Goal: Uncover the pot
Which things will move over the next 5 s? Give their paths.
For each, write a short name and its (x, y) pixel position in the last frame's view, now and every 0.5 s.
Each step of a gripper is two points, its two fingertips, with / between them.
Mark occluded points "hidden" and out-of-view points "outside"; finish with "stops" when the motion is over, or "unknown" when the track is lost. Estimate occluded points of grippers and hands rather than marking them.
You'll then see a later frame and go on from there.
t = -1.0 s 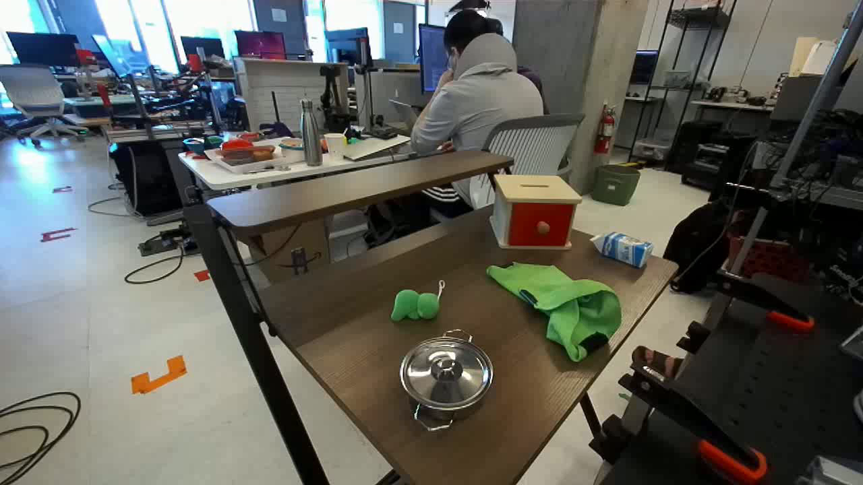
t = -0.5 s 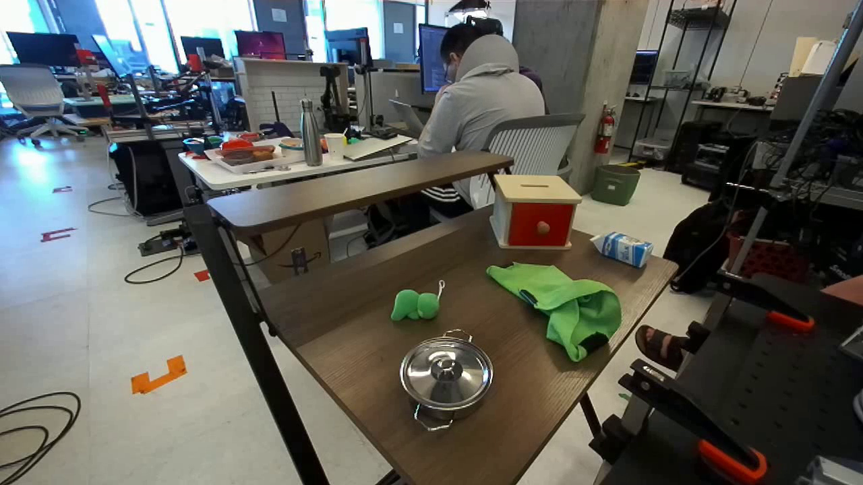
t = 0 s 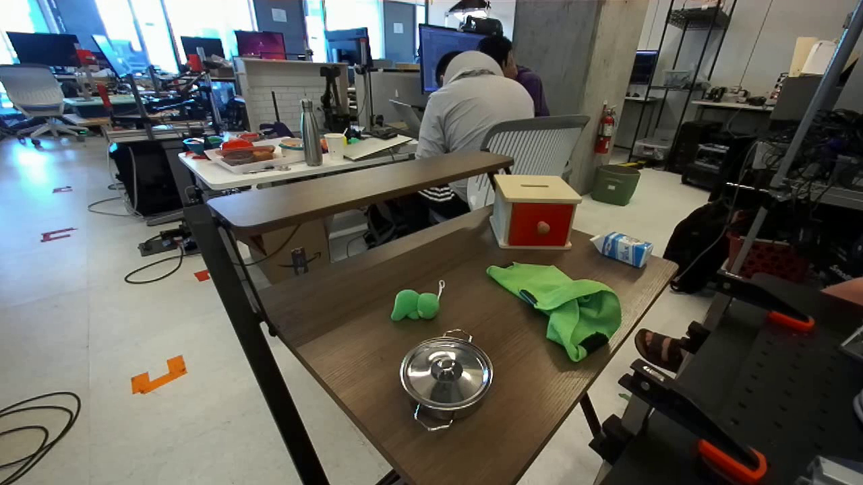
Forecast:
gripper: outside outside outside outside (625, 98)/(540, 78) (580, 242)/(501, 254) (528, 294)/(452, 315) (507, 322)/(436, 345) (493, 340)/(422, 365) (484, 352)/(429, 373) (464, 367)/(448, 373)

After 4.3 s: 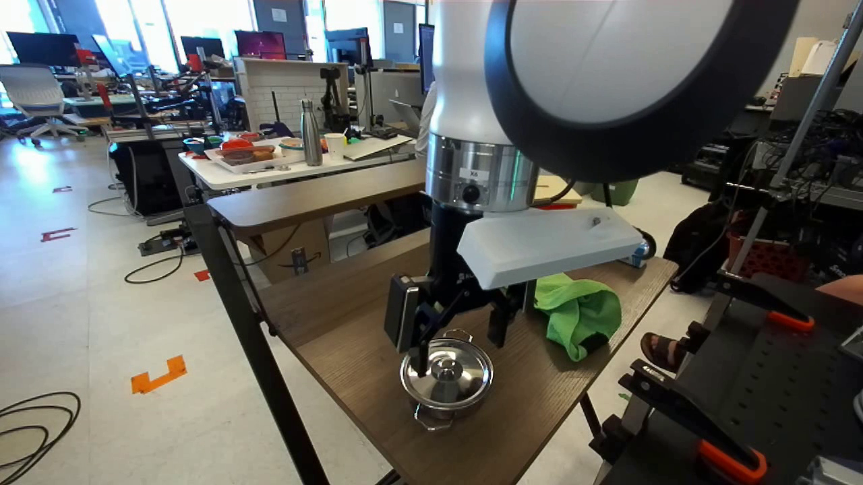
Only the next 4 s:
round steel pot lid: (446, 372) (442, 363) (437, 353) (433, 342) (442, 306) (451, 269) (454, 249) (443, 268) (437, 271)
gripper: (492, 343)/(422, 369) (473, 363)/(439, 377) (461, 365)/(448, 370) (445, 337)/(431, 341) (441, 250)/(428, 251) (467, 229)/(456, 229) (462, 251)/(452, 250) (449, 271)/(439, 270) (447, 267)/(418, 263)

